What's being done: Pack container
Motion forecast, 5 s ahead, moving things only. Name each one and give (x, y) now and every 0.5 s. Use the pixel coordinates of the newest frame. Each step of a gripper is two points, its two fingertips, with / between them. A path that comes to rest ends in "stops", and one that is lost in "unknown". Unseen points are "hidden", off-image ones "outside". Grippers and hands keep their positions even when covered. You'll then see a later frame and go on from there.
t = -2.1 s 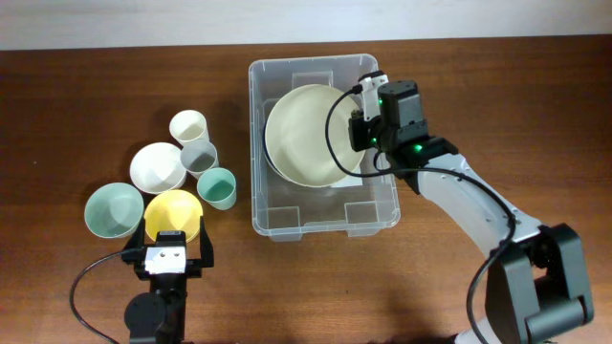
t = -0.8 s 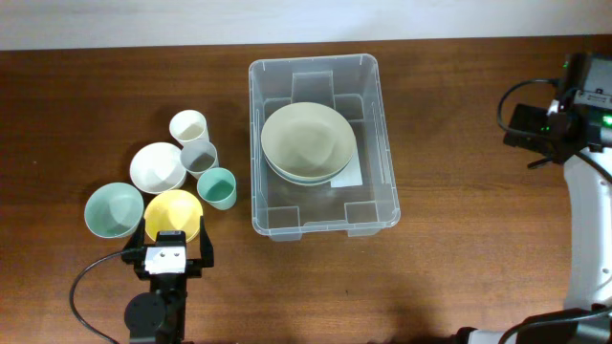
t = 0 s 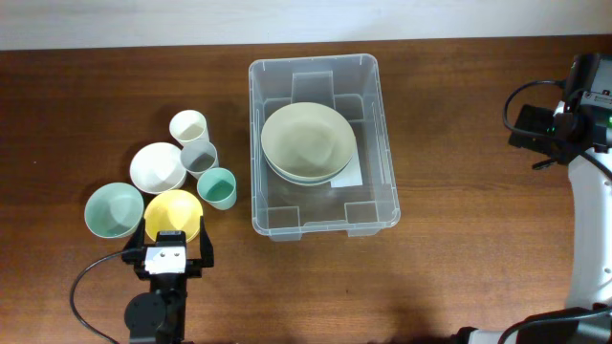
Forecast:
robot's left gripper: (145, 219)/(200, 217) (145, 219)/(200, 217) (153, 210)/(209, 213) (131, 217)/(193, 216) (124, 243)/(174, 220) (140, 242)/(173, 206) (132, 238)/(164, 207) (136, 250)/(163, 220) (151, 246)/(164, 228) (159, 240)/(159, 240) (147, 234)/(147, 234)

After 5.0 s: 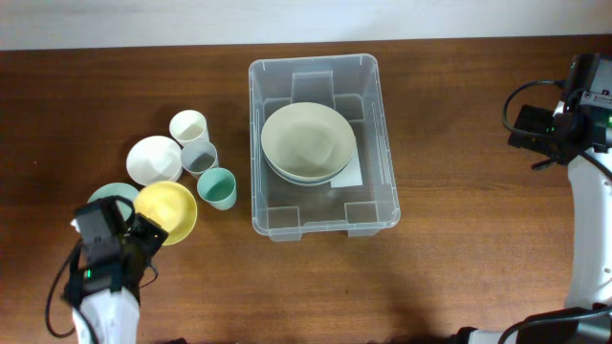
yellow bowl: (165, 212) (188, 179) (279, 158) (340, 155) (355, 177) (356, 191) (352, 198) stops
mint green bowl: (114, 210) (114, 210) (114, 210) (114, 210) (114, 210) (114, 210) (114, 210) (114, 210) (114, 210) (110, 207) (101, 200)
robot's left gripper: (147, 234)/(147, 234) (168, 179)/(168, 179) (249, 128)/(249, 128) (328, 138)/(328, 138) (326, 156)/(326, 156) (341, 171)/(346, 176) (314, 140)/(324, 145) (117, 155)/(132, 144) (56, 231)/(74, 196) (87, 244)/(99, 220) (98, 233)/(98, 233)

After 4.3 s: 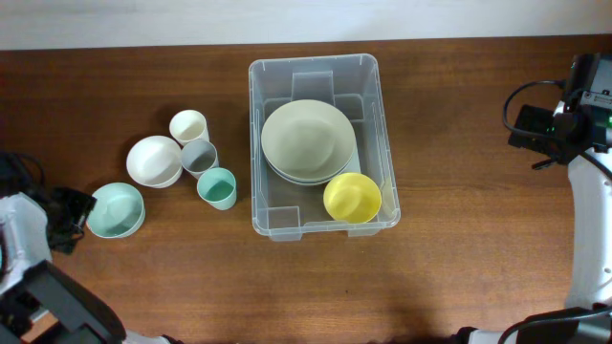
mint green bowl: (114, 210) (105, 203) (95, 196) (85, 179) (205, 127) (312, 163) (349, 185) (350, 190) (352, 195) stops
robot's left gripper: (76, 242)/(90, 212) (94, 239)/(100, 227) (98, 233)/(98, 233) (68, 209)/(68, 209) (179, 125)/(179, 125) (314, 159)/(314, 159) (320, 169)/(320, 169) (313, 161)/(335, 171) (249, 129)/(271, 133) (162, 144)/(180, 137) (107, 173)/(121, 158)

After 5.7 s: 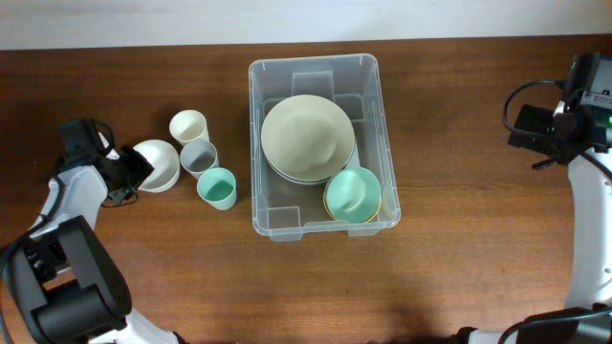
white bowl: (153, 166) (153, 166) (153, 166) (153, 166) (153, 166) (153, 166) (152, 162) (150, 143) (147, 124) (222, 113) (332, 153)
robot's left gripper: (139, 180)/(150, 166) (132, 161)/(143, 148) (114, 183)/(128, 167) (120, 190)/(135, 175) (120, 187)/(134, 172) (124, 191)/(138, 176) (127, 190)/(139, 177) (134, 183)/(134, 183) (119, 168)/(119, 168) (198, 106)/(198, 106) (330, 157)/(330, 157)

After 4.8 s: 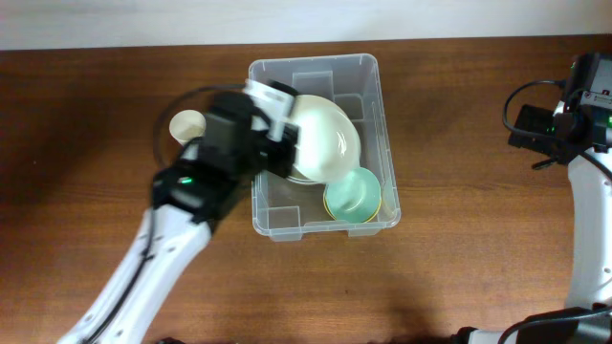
white bowl: (323, 143) (346, 166) (347, 170) (347, 183) (350, 195) (352, 201) stops
robot's left gripper: (298, 131)/(298, 131) (329, 157)/(329, 157) (323, 157)/(323, 157) (325, 163)/(325, 163) (322, 181)/(344, 195) (257, 141)/(283, 144) (174, 167)/(204, 153) (191, 202)/(216, 189) (192, 199)/(216, 185) (202, 201)/(218, 191) (208, 199)/(208, 199)

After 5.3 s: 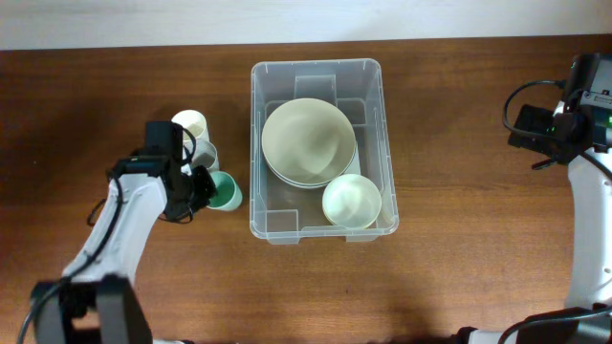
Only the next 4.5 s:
mint green cup: (221, 191) (240, 174) (294, 186) (304, 197) (293, 203) (293, 204) (297, 206) (281, 204) (286, 207) (291, 209)
robot's left gripper: (206, 200)/(206, 200) (217, 171)/(217, 171) (277, 177)/(278, 177) (291, 189)/(291, 189) (273, 195)/(273, 195) (276, 196)/(277, 196) (275, 175)/(288, 180) (232, 155)/(247, 156) (157, 163)/(193, 150) (183, 170)/(208, 157)

